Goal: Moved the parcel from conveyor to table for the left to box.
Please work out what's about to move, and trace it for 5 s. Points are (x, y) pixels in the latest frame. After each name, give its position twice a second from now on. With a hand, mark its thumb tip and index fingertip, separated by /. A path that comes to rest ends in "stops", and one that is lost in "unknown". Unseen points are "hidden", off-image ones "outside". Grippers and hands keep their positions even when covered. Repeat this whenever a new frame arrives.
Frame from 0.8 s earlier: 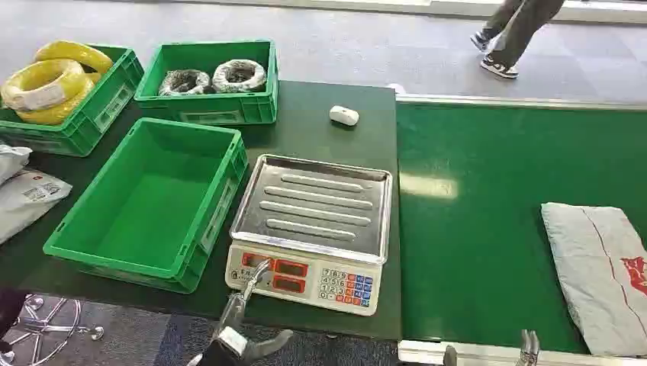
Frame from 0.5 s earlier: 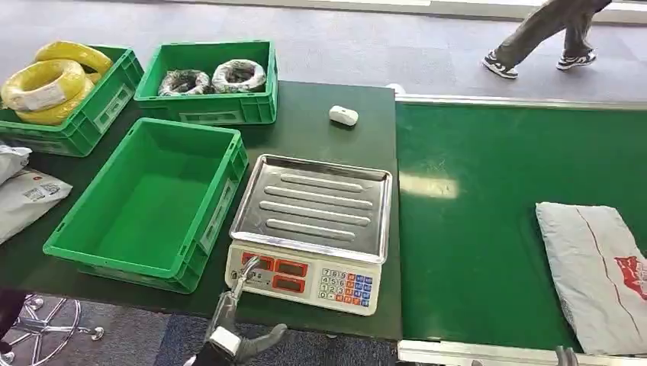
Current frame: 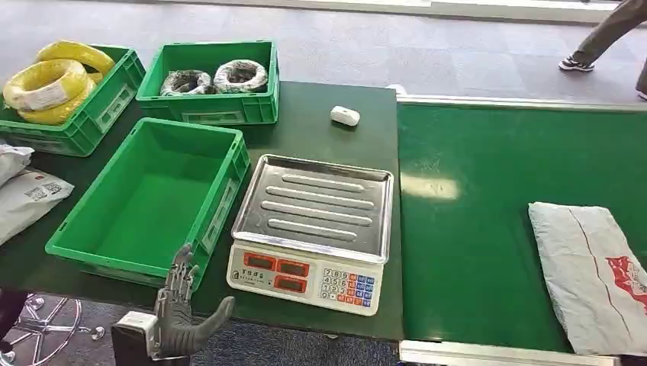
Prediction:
white plastic parcel with red print: (592, 278) (582, 276) (575, 276) (566, 274) (554, 272) (536, 253) (510, 165) (388, 162) (341, 185) (334, 195) (331, 202)
left robot hand: (231, 299)/(188, 247) (203, 292)/(158, 241) (196, 292)/(150, 239) (195, 291)/(151, 236) (195, 282)/(149, 226) (176, 280)/(127, 228) (163, 274)/(107, 224) (167, 249)/(110, 198) (165, 236)/(108, 186) (206, 237)/(158, 180) (259, 241)/(221, 174)
right robot hand: outside outside outside (580, 256)/(644, 216) (519, 275)/(548, 233) (500, 240)/(516, 212) (497, 164)/(511, 141) (382, 145)/(389, 120) (334, 162)/(335, 123) (398, 199)/(431, 160) (484, 241)/(560, 205)

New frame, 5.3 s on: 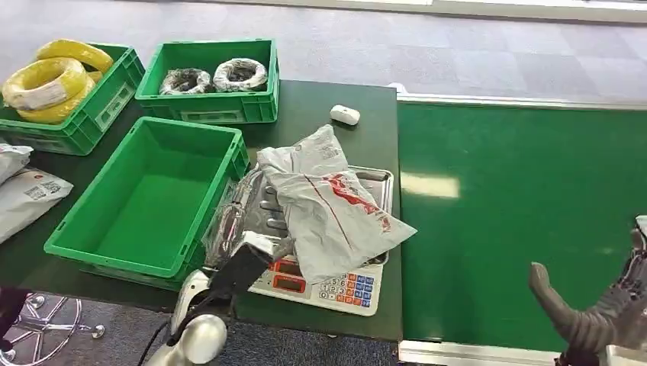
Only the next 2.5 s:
white plastic parcel with red print: (329, 206) (328, 206) (328, 197) (298, 189) (224, 181) (150, 173)
white plastic parcel: (643, 224) (640, 227) (637, 233) (635, 237) (632, 242) (629, 247)
left robot hand: (291, 243)/(259, 170) (328, 222)/(322, 170) (331, 216)/(329, 182) (299, 196)/(287, 170) (211, 157)/(169, 119) (123, 117)/(52, 69)
right robot hand: (536, 266)/(637, 233) (494, 288)/(603, 232) (476, 284)/(574, 221) (470, 283)/(563, 219) (483, 287)/(578, 230) (496, 290)/(592, 240)

